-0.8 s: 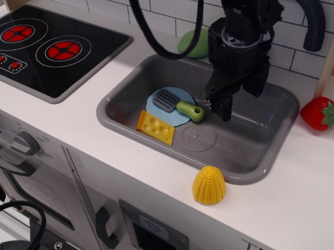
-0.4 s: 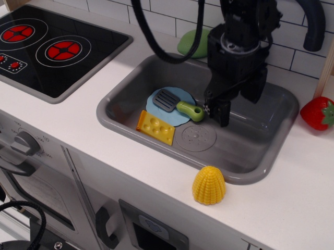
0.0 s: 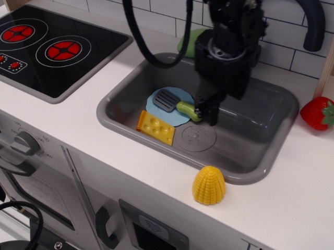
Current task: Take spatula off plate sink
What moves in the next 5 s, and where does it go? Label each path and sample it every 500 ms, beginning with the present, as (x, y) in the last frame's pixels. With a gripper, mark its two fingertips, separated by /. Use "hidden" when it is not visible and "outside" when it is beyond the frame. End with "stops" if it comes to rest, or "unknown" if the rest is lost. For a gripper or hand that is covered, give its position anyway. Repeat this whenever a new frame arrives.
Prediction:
gray spatula with green handle: (178, 105) (178, 105) (178, 105) (178, 105) (178, 105) (181, 100) (183, 95) (189, 93) (207, 114) (225, 130) (241, 140)
black robot gripper: (212, 125)/(240, 99) (193, 118)/(214, 94) (192, 122)/(213, 97) (191, 125)/(212, 100) (188, 129)/(210, 105) (194, 120)/(210, 100) (199, 110)/(211, 96) (204, 110)/(216, 97) (210, 135)/(230, 127) (220, 153)/(244, 148) (234, 162)/(258, 160)

